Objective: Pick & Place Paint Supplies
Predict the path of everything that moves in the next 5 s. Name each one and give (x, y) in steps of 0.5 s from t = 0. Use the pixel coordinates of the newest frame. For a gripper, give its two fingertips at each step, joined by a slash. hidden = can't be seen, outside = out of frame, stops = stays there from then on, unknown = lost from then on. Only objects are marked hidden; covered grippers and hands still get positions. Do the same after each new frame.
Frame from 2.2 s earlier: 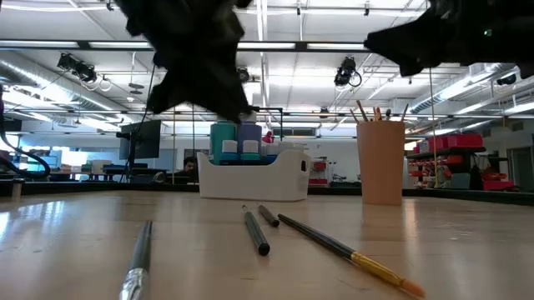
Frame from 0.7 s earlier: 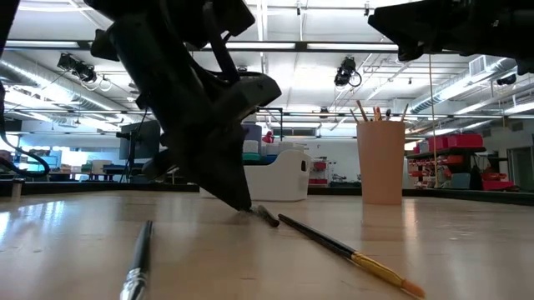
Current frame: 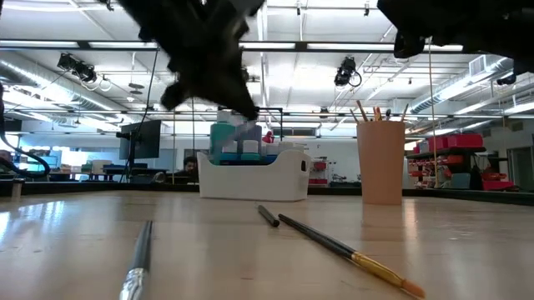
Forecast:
dark green thin paintbrush: (235, 136) hidden (261, 3) (262, 3) (263, 7) (251, 7) (257, 9) (263, 12) (307, 30) (363, 62) (380, 96)
robot's left gripper: (255, 121)/(256, 121) outside outside outside outside outside outside outside outside (275, 2)/outside (275, 4)/(277, 0)
robot's right gripper: outside/(376, 4) outside/(357, 6) outside/(304, 2) outside outside outside outside outside (307, 5)/(307, 6) (370, 24)/(370, 24) (374, 75)/(374, 75)

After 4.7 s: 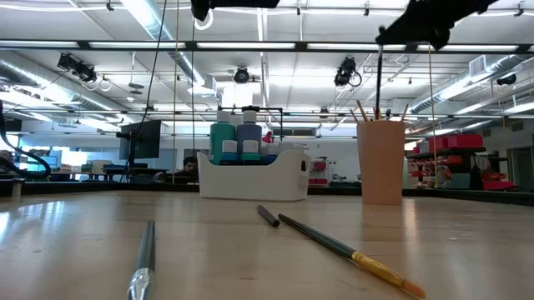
dark green thin paintbrush: (380, 73) (380, 108) (380, 142) (380, 156) stops
robot's left gripper: (275, 1)/outside (272, 11)/(273, 8) (262, 29)/(263, 26) outside (237, 14)/outside (219, 104)/(99, 72) (226, 263)/outside (195, 279)/outside (197, 274)/outside outside outside
robot's right gripper: (376, 41)/(377, 41) (375, 84)/(375, 85) (354, 27)/(355, 35) outside outside/(343, 13) outside outside stops

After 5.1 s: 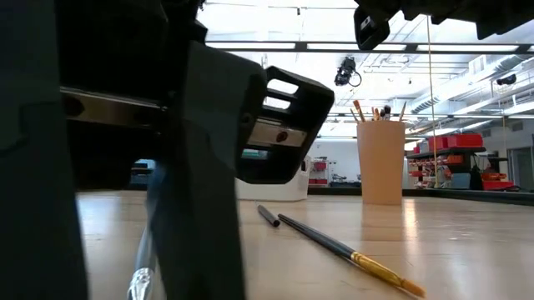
paintbrush with wide silver ferrule: (144, 264) (209, 86) hidden (224, 3) hidden hidden (336, 6) (381, 32) (377, 125) (379, 151) (380, 157)
robot's right gripper: outside outside outside outside outside outside outside (374, 21)/(374, 22) (369, 91)/(370, 92) (366, 96)/(366, 97) outside

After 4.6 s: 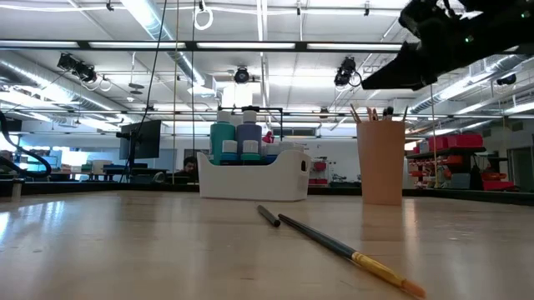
robot's left gripper: outside outside (266, 52)/(275, 41) (255, 150)/(267, 145) (252, 204)/(265, 200) (255, 201)/(264, 199) (258, 202)/(259, 202) (284, 175)/(284, 175) (287, 175)/(287, 175) (301, 167)/(301, 167) (317, 155)/(318, 154)
robot's right gripper: (362, 86)/(362, 87) outside outside outside outside outside outside outside outside (426, 44)/(402, 69) (345, 146)/(326, 169)

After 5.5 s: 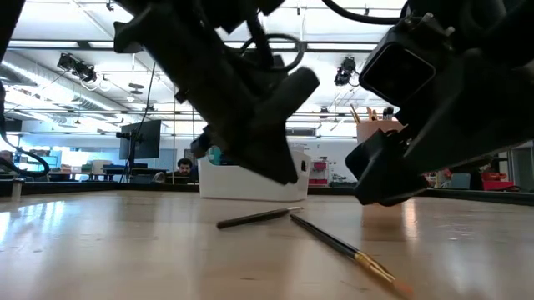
thin black paintbrush: (259, 217) (257, 217) (256, 216) (257, 216) (253, 216) (249, 216) (245, 217) (230, 213) (219, 209) (228, 202) (237, 156)
paintbrush with gold ferrule: (351, 253) (333, 254) (337, 254) stops
robot's left gripper: (289, 178)/(297, 176) (282, 190)/(305, 186) (287, 216)/(309, 216) (292, 209)/(293, 209) (300, 160)/(302, 159) (268, 187)/(287, 183) (270, 209)/(289, 209) (269, 209)/(278, 211) (279, 205)/(279, 205) (288, 202)/(289, 202) (299, 166)/(299, 166)
robot's right gripper: (402, 166)/(358, 195) (403, 165)/(359, 195) (402, 162)/(358, 192) (403, 162)/(358, 192) (403, 162)/(358, 192) (403, 162)/(358, 192) (402, 158)/(356, 187) (402, 157)/(356, 187) (402, 157)/(356, 187) (402, 157)/(356, 187) (339, 175)/(322, 190)

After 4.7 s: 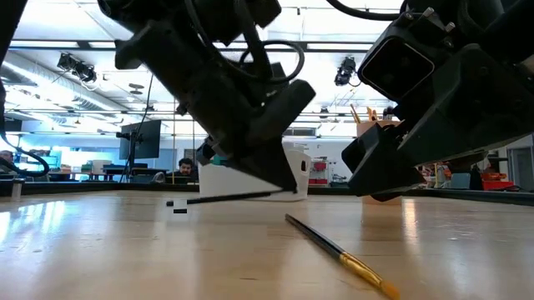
thin black paintbrush: (230, 197) (241, 129) (252, 61) (265, 7) (282, 11) (299, 16) (324, 22) (373, 37) (372, 77) (375, 130) (376, 155)
robot's left gripper: (292, 188)/(292, 188) (304, 151)/(304, 151) (311, 36)/(311, 36) outside outside outside outside outside outside outside (311, 11)/outside
robot's right gripper: (402, 157)/(356, 187) (321, 152)/(310, 171) (284, 55)/(277, 84) outside outside outside (318, 3)/(317, 4) (359, 55)/(360, 55) (362, 103)/(363, 103) (361, 110)/(363, 111) (347, 88)/(351, 93)

